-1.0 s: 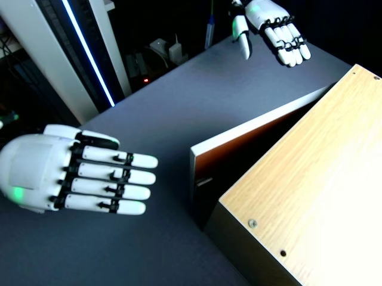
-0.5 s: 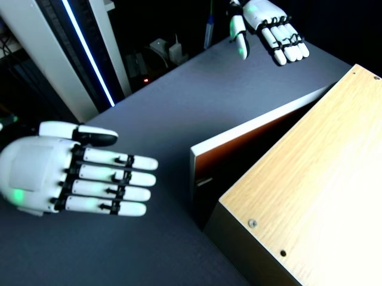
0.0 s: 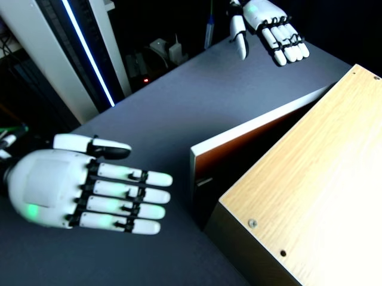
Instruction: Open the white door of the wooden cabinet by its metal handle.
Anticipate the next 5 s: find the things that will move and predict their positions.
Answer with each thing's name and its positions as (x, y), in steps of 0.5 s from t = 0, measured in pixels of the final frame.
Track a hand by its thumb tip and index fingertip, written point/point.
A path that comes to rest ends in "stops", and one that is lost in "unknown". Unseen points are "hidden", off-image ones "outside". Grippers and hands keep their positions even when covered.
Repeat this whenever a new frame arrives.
white cabinet door with brown inner face: (248, 149) (248, 149) (251, 153) (245, 141) (242, 116) (242, 110) (242, 110) (242, 110) (242, 107) (245, 101) (248, 95)
left robot hand: (130, 150)/(171, 180) (145, 151)/(190, 181) (156, 157)/(202, 188) (150, 141)/(198, 165) (145, 114)/(195, 126) (142, 100)/(192, 109) (144, 100)/(193, 107) (146, 100)/(193, 107) (146, 98)/(192, 103) (148, 88)/(196, 90) (153, 76)/(203, 73)
right robot hand: (244, 58)/(283, 64) (243, 59)/(281, 65) (239, 61)/(277, 69) (240, 62)/(278, 70) (240, 60)/(279, 68) (241, 60)/(279, 67) (240, 59)/(278, 66) (240, 59)/(277, 66) (240, 59)/(277, 66) (237, 59)/(277, 66) (234, 57)/(277, 66)

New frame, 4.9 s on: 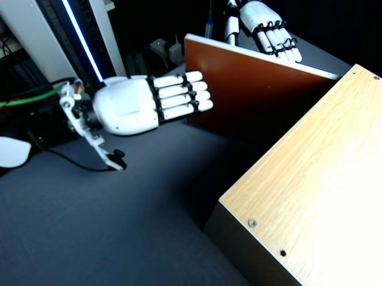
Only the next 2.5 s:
white cabinet door with brown inner face: (248, 96) (252, 91) (257, 87) (261, 84) (263, 83) (265, 82)
left robot hand: (151, 78)/(201, 76) (161, 67)/(209, 61) (168, 56)/(216, 48) (172, 43)/(220, 32) (171, 39)/(219, 27) (170, 36)/(218, 22)

